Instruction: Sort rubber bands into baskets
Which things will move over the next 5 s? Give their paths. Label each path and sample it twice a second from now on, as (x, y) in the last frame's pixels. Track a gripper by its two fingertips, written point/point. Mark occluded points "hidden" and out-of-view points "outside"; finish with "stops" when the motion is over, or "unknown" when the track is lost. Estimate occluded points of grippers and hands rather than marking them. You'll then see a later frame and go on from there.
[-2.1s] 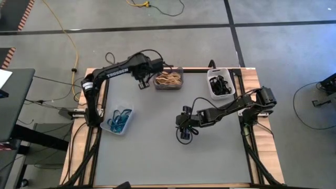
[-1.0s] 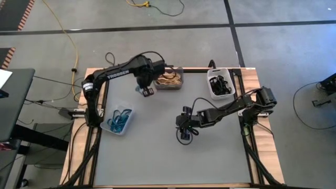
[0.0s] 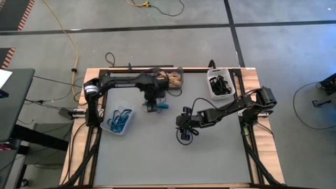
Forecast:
thick blue rubber band: (158, 104) (158, 104) (157, 104) (155, 100) (153, 96) (153, 96) (149, 100) (143, 102) (125, 108) (117, 114) (114, 119)
robot's left gripper: (151, 100)/(152, 104) (149, 99)/(149, 103) (147, 98)/(147, 98) (147, 88)/(147, 88) (154, 80)/(154, 80) (154, 92)/(154, 92) (146, 95)/(146, 95) (133, 95)/(133, 95) (116, 105)/(116, 105) (107, 114)/(107, 114) (114, 115)/(116, 119)

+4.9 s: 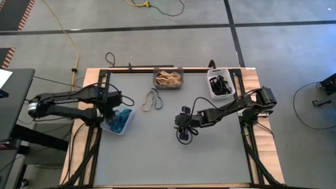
tan rubber band: (148, 102) (148, 102) (148, 102) (148, 102) (148, 102) (148, 102) (148, 102) (148, 102) hidden hidden (161, 80)
robot's left gripper: (110, 115)/(112, 117) (125, 108)/(127, 114) (139, 97)/(142, 103) (145, 105)/(146, 111) (145, 98)/(147, 105) (137, 96)/(140, 103) (143, 105)/(144, 112) (146, 105)/(147, 112) (147, 111)/(147, 111) (156, 98)/(156, 98) (161, 77)/(161, 77)
robot's right gripper: (174, 128)/(175, 121) (174, 128)/(174, 121) (173, 128)/(174, 122) (173, 129)/(174, 122) (173, 127)/(174, 120) (182, 124)/(182, 117) (186, 124)/(186, 117) (180, 134)/(180, 126) (180, 135)/(179, 128) (182, 132)/(181, 124) (187, 124)/(186, 116)

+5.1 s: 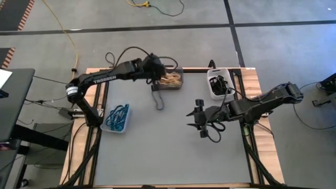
thin blue rubber band: (158, 100) (158, 100) (158, 100) (158, 100) (158, 100) (158, 100) (158, 100) (158, 100) (157, 100) (155, 104) (144, 113)
robot's left gripper: (162, 74)/(162, 74) (165, 71)/(165, 71) (173, 75)/(173, 75) (174, 77)/(175, 80) (173, 75)/(174, 83) (163, 100)/(163, 108) (164, 111)/(164, 119) (164, 104)/(166, 111) (161, 109)/(162, 113) (160, 115)/(160, 115) (142, 113)/(142, 113)
robot's right gripper: (187, 124)/(187, 116) (187, 121)/(186, 113) (188, 121)/(187, 113) (188, 121)/(188, 113) (189, 123)/(188, 115) (190, 126)/(189, 118) (191, 128)/(189, 120) (191, 129)/(189, 121) (191, 131)/(190, 123) (191, 132)/(189, 124) (190, 135)/(189, 127)

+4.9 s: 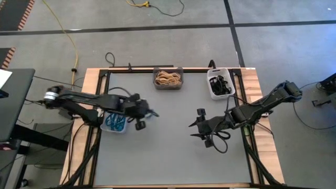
thin blue rubber band: (148, 114) (127, 110) (123, 112) stops
robot's left gripper: (147, 114)/(147, 114) (120, 111)/(120, 111) (115, 119)/(115, 119) (123, 129)/(123, 129) (115, 129)/(115, 129) (115, 126)/(117, 130) (123, 117)/(125, 124) (131, 110)/(132, 117) (132, 115)/(134, 122) (139, 118)/(140, 126) (138, 114)/(139, 121)
robot's right gripper: (191, 135)/(189, 127) (189, 135)/(187, 127) (186, 136)/(184, 128) (185, 135)/(183, 127) (185, 135)/(183, 127) (185, 135)/(183, 127) (188, 135)/(186, 127) (205, 129)/(203, 120) (216, 124)/(214, 115) (215, 125)/(213, 116) (211, 119)/(210, 111)

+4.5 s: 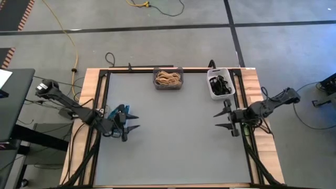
robot's left gripper: (139, 118)/(140, 126) (138, 114)/(139, 121) (137, 111)/(138, 118) stops
robot's right gripper: (215, 125)/(213, 116) (211, 119)/(210, 111) (210, 112)/(210, 105) (210, 110)/(210, 103) stops

